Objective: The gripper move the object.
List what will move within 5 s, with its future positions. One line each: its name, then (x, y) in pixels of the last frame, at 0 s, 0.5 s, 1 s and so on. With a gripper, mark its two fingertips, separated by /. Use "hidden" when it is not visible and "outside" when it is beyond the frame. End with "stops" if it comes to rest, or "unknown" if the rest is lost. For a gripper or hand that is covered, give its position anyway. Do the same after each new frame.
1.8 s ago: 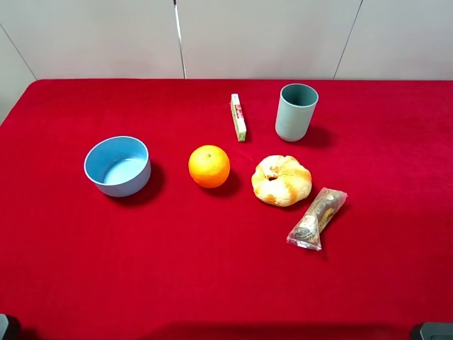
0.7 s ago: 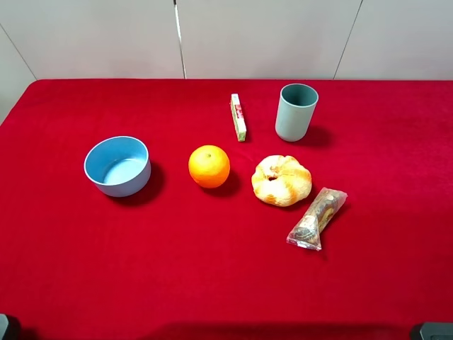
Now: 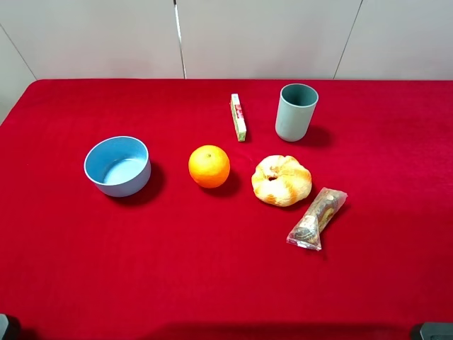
black robot gripper: outside outside outside (350, 88)/(389, 83) (297, 97)/(326, 80) (266, 124)/(294, 99) (235, 152)/(262, 118) (208, 177)/(233, 136) (203, 185)/(230, 144) (199, 190)/(226, 149) (199, 187)/(225, 149)

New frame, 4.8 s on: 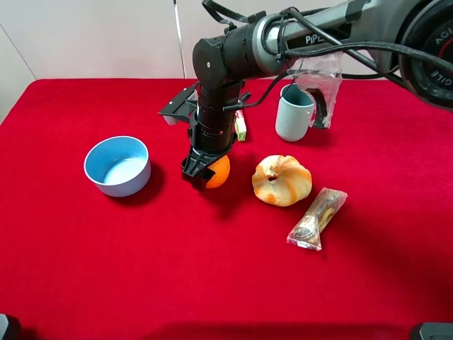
orange: (209, 166) (209, 160) (209, 154) (210, 138) (213, 109) (217, 80) (236, 60) (280, 51) (323, 43) (374, 62) (385, 83)
black robot gripper: (199, 190)/(225, 150) (198, 184)/(225, 146) (198, 178)/(225, 142) (197, 163)/(227, 128) (196, 135)/(232, 101) (196, 107)/(236, 74) (212, 86)/(257, 55) (254, 75)/(301, 47) (295, 64)/(345, 40) (343, 80)/(394, 63) (355, 96)/(404, 87)

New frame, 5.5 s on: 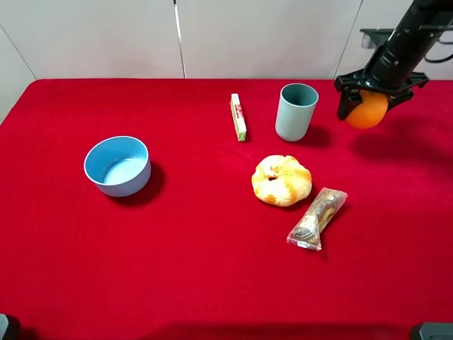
orange: (366, 108) (360, 112) (355, 116) (351, 118) stops
black robot gripper: (340, 119)/(382, 111) (336, 122)/(377, 115) (331, 125)/(371, 118) (328, 126)/(368, 120) (326, 126)/(368, 122) (325, 126)/(369, 123) (330, 117)/(374, 115) (344, 100)/(391, 97) (369, 67)/(427, 63) outside outside

